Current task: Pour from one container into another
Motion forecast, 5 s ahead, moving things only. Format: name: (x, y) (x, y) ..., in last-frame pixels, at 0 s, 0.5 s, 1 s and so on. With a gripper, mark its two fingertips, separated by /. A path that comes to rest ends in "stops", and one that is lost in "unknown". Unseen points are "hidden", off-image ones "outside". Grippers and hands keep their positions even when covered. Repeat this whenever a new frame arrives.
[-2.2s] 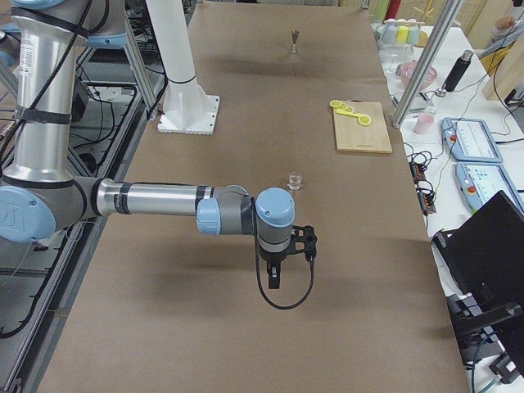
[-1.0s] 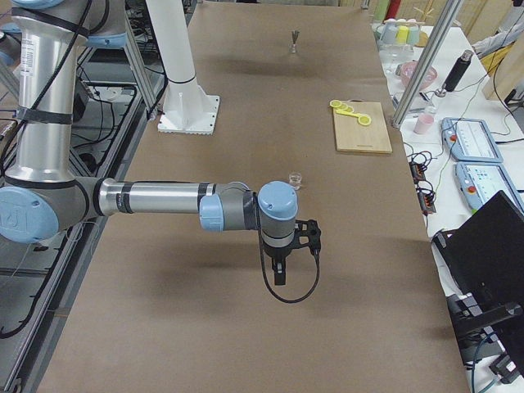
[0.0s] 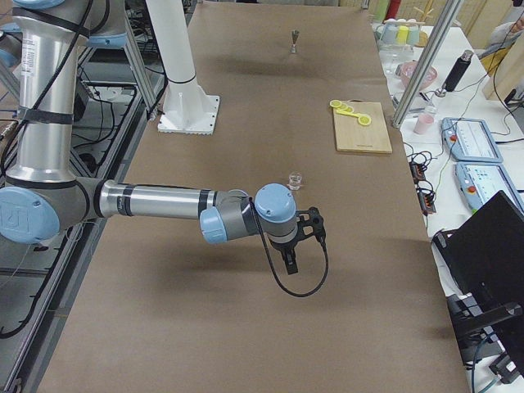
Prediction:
robot's left gripper: outside outside outside outside outside outside outside outside outside outside (277, 2)/(283, 7)
robot's right gripper: (285, 236)/(293, 264) (287, 220)/(297, 246) (285, 212)/(299, 235) (285, 209)/(307, 224) (279, 204)/(301, 216) (269, 206)/(291, 219) (268, 204)/(290, 214) (279, 198)/(301, 203) (286, 191)/(307, 194) (287, 187)/(308, 191) (284, 186)/(305, 190)

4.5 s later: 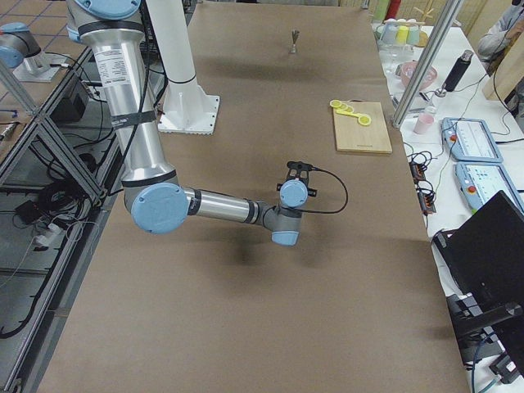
robot's left gripper: outside (277, 2)/(283, 7) (279, 11)/(282, 17) (284, 13)/(287, 19) (281, 17)/(283, 23) (285, 19)/(285, 27) (288, 23)/(287, 31) (287, 23)/(288, 30) (289, 26)/(290, 32) (288, 32)/(289, 39) (289, 33)/(290, 41)
robot's right gripper: (286, 187)/(308, 190) (284, 186)/(305, 190) (284, 184)/(305, 188) (285, 183)/(306, 187) (288, 184)/(304, 187) (288, 184)/(304, 186) (288, 183)/(304, 186) (289, 183)/(303, 186) (290, 183)/(302, 185) (291, 183)/(302, 185) (291, 179)/(302, 181)

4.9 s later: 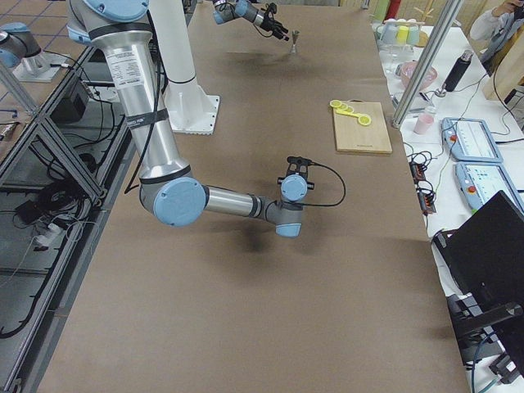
steel jigger: (295, 42) (295, 42) (295, 42) (295, 42) (295, 42) (296, 41) (297, 39) (300, 37) (313, 36) (320, 41) (322, 54)
robot's left gripper: (289, 33)/(289, 41) (292, 36)/(293, 43) (293, 39)/(294, 46) (293, 38)/(295, 45) (295, 40)/(296, 47) (297, 41)/(298, 46) (298, 41)/(299, 45) (303, 37)/(303, 39) (314, 36)/(314, 38) (328, 44)/(327, 47) (327, 60)/(324, 62)
robot's right gripper: (291, 180)/(302, 182) (293, 168)/(305, 170) (300, 154)/(311, 156) (304, 150)/(316, 152) (306, 150)/(317, 152) (303, 147)/(315, 149) (303, 139)/(315, 141) (301, 127)/(313, 129) (300, 120)/(312, 122) stops

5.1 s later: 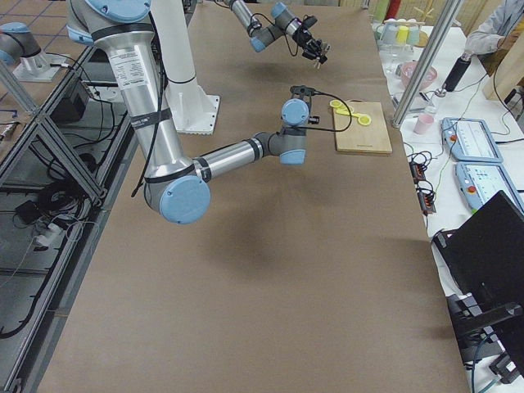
steel jigger: (322, 56) (312, 68) (307, 76) (303, 83) (297, 89) (288, 90) (278, 96) hidden hidden hidden hidden
robot's left gripper: (326, 62)/(323, 65) (315, 76)/(312, 77) (306, 83)/(303, 85) (302, 87)/(298, 88) (301, 99)/(297, 100) (289, 102)/(285, 103) (277, 107)/(273, 108) (278, 108)/(274, 109) stops
robot's right gripper: (296, 120)/(308, 121) (295, 125)/(306, 127) (294, 130)/(306, 132) (295, 130)/(306, 132) (293, 128)/(304, 130) (294, 127)/(306, 128) (296, 129)/(307, 131) (287, 121)/(298, 122) (276, 110)/(287, 111) (271, 110)/(282, 111) (271, 107)/(282, 108)

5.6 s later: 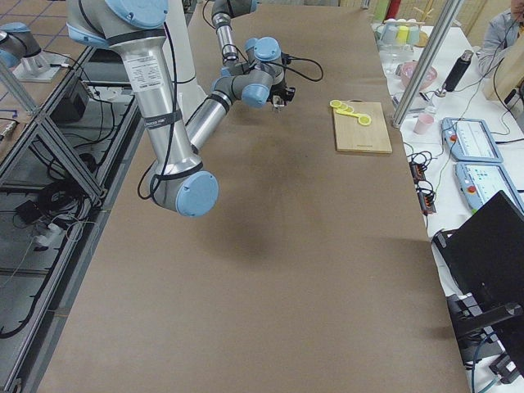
small clear glass cup: (278, 101) (279, 99) (280, 98) (280, 97) (278, 96) (277, 95) (277, 95) (278, 96) (278, 96) (279, 94) (278, 90)

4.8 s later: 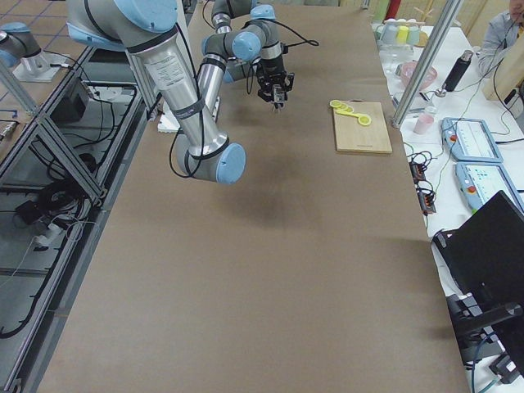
small clear glass cup: (279, 93) (276, 84) (274, 77) (279, 86) (284, 97) (298, 118) hidden hidden hidden hidden hidden
steel jigger: (277, 101) (277, 101) (277, 101) hidden hidden (305, 61) (312, 51) (319, 42) (321, 39) stops
robot's left gripper: (282, 107)/(278, 108) (282, 107)/(278, 108) (283, 107)/(279, 108) (286, 101)/(282, 103) (298, 80)/(294, 82) (309, 68)/(305, 70) (318, 55)/(315, 58) (324, 45)/(322, 48) (331, 43)/(329, 45) (334, 39)/(332, 41) (325, 41)/(325, 43)
robot's right gripper: (275, 101)/(286, 100) (273, 93)/(285, 92) (269, 82)/(280, 82) (272, 87)/(283, 88) (279, 101)/(290, 101) (292, 120)/(304, 121) (301, 141)/(313, 142) (293, 165)/(306, 167) (283, 179)/(295, 181) (284, 185)/(296, 187) (283, 191)/(296, 193)

